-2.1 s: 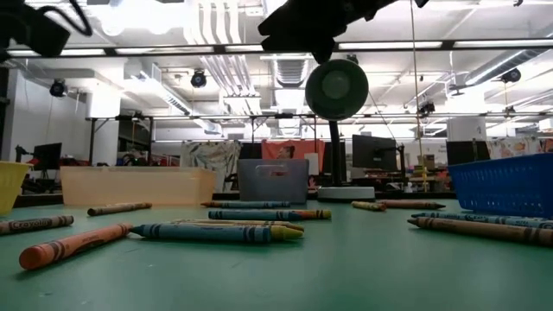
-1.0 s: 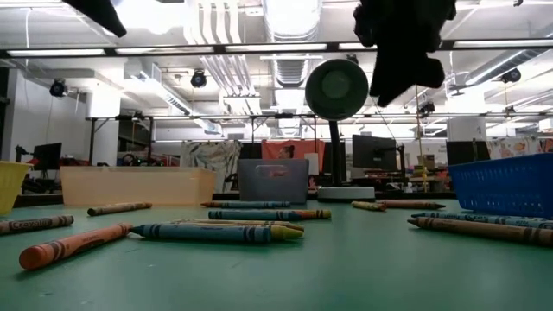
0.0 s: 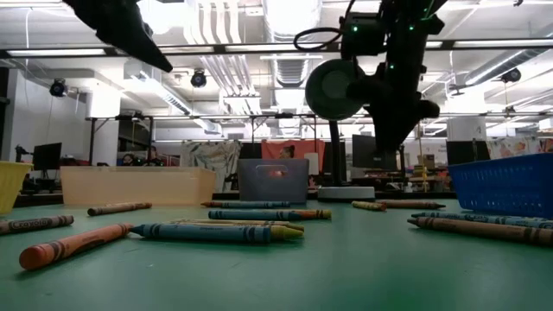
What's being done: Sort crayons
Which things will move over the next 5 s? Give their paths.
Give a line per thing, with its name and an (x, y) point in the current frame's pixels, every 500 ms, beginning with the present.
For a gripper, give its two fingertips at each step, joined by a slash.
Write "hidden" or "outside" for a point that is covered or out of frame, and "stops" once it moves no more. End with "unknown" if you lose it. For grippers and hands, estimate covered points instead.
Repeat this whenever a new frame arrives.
robot's left gripper: (168, 68)/(167, 67) (168, 69)/(167, 67) (180, 67)/(179, 64) (189, 68)/(189, 65) (192, 88)/(193, 85) (209, 118)/(209, 117) (231, 140)/(230, 143) (240, 162)/(239, 165) (242, 192)/(241, 196) (240, 197)/(239, 201) (240, 192)/(238, 195)
robot's right gripper: (381, 150)/(389, 151) (401, 152)/(409, 153) (384, 130)/(391, 133) (373, 120)/(379, 123) (359, 118)/(366, 122) (356, 144)/(362, 145) (358, 131)/(363, 133) (356, 130)/(361, 132) stops

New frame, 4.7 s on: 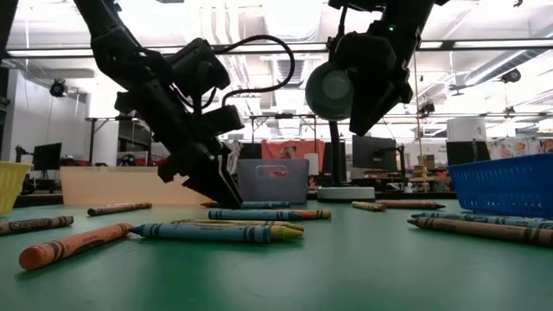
blue crayon: (251, 204) (251, 204) (251, 204) (246, 205) (247, 187) hidden hidden hidden hidden hidden hidden
robot's left gripper: (239, 199)/(236, 202) (238, 193)/(237, 197) (235, 202)/(233, 206) (231, 206)/(230, 207) (232, 191)/(232, 192) (220, 117)/(220, 117) outside outside outside (31, 85)/(25, 83) (136, 22)/(131, 19)
robot's right gripper: (354, 129)/(358, 132) (352, 129)/(357, 132) (352, 129)/(357, 132) (352, 129)/(357, 132) (353, 130)/(358, 132) (351, 127)/(355, 130) (342, 123)/(347, 126) (342, 123)/(346, 126) (343, 123)/(346, 126) (342, 122)/(345, 126) (305, 97)/(310, 103)

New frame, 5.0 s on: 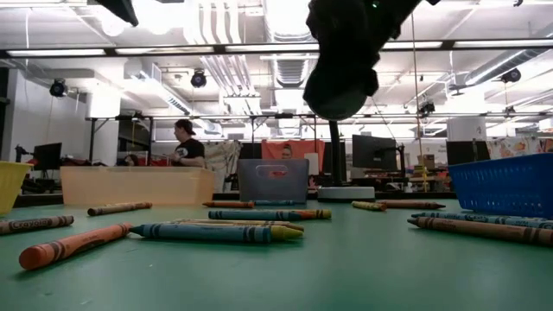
orange crayon: (229, 204) (229, 204) (229, 204) (229, 204) (229, 204) (229, 204) (228, 204) (236, 191) (289, 151) (393, 114) (514, 93)
robot's left gripper: (136, 22)/(131, 19) (139, 39)/(136, 37) (141, 43)/(140, 41) (143, 41)/(142, 40) (143, 41)/(143, 40) (143, 43)/(143, 42) (144, 42)/(143, 41) (146, 39)/(146, 37) (148, 36)/(148, 33) (149, 34)/(149, 31) (154, 24)/(154, 22)
robot's right gripper: (305, 97)/(310, 103) (282, 77)/(288, 86) (264, 81)/(270, 88) (238, 123)/(245, 125) (221, 167)/(228, 166) (232, 198)/(238, 194) (237, 212)/(241, 210) (241, 203)/(242, 203) (289, 133)/(289, 133) (423, 98)/(423, 98) (530, 85)/(530, 85)

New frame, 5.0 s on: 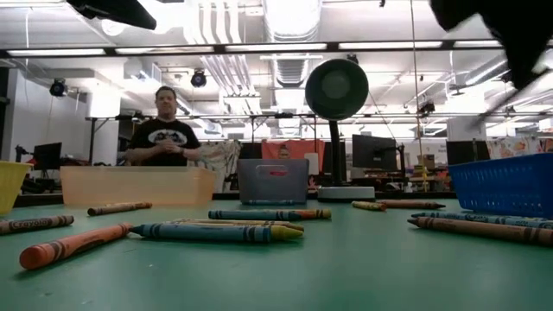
orange crayon: (514, 93) (539, 130) (535, 145) (516, 144) (514, 144) hidden hidden hidden hidden hidden hidden
robot's left gripper: (154, 24)/(154, 22) (154, 24)/(154, 22) (154, 24)/(155, 22) (154, 24)/(155, 22) (154, 24)/(155, 22) (154, 24)/(155, 22) (156, 19)/(157, 17) (159, 22)/(159, 19) (164, 32)/(164, 28) (158, 67)/(158, 60) (141, 139)/(146, 135)
robot's right gripper: (530, 85)/(530, 85) outside (551, 136)/(551, 136) (517, 138)/(517, 138) (508, 139)/(509, 139) (506, 140)/(513, 140) (444, 94)/(451, 98) (382, 72)/(384, 74) (347, 58)/(347, 59) (340, 63)/(341, 63) (331, 54)/(331, 54)

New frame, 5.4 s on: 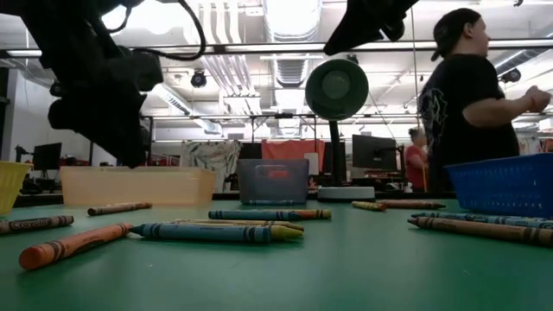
brown crayon: (113, 209) (113, 209) (115, 209) (142, 165) (178, 105) (213, 45) hidden hidden hidden hidden (245, 63)
robot's left gripper: (134, 165)/(140, 163) (115, 192)/(122, 192) (112, 202)/(119, 204) (115, 213)/(121, 214) (120, 202)/(120, 202) (201, 77)/(201, 77) outside outside outside outside (203, 14)/(203, 3)
robot's right gripper: (326, 52)/(326, 52) (325, 57)/(325, 57) (325, 58)/(325, 58) (325, 57)/(325, 58) (324, 57)/(324, 57) (316, 53)/(316, 53) (245, 2)/(246, 2) outside outside outside (219, 14)/(219, 15)

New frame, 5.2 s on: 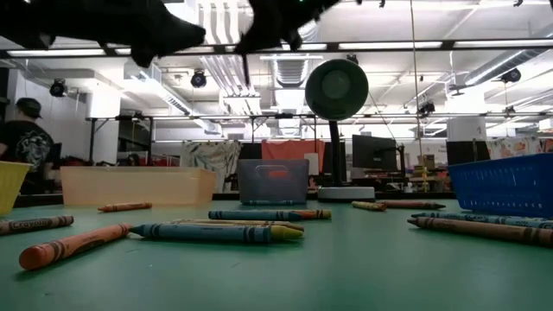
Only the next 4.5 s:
brown crayon: (245, 63) (265, 138) (264, 140) (272, 154) hidden hidden hidden hidden hidden hidden
robot's left gripper: (202, 41)/(204, 35) (198, 81)/(200, 78) (194, 85)/(196, 83) (195, 86)/(197, 83) (203, 77)/(204, 73) (209, 67)/(209, 61) (209, 58)/(209, 52) (206, 49)/(205, 43) stops
robot's right gripper: (238, 52)/(239, 52) (258, 125)/(258, 125) (257, 128)/(257, 128) (262, 139)/(263, 139) (255, 132)/(260, 131) (250, 118)/(252, 118) (244, 120)/(244, 120) (250, 149)/(250, 149) (244, 159)/(244, 158) (248, 165)/(248, 165)

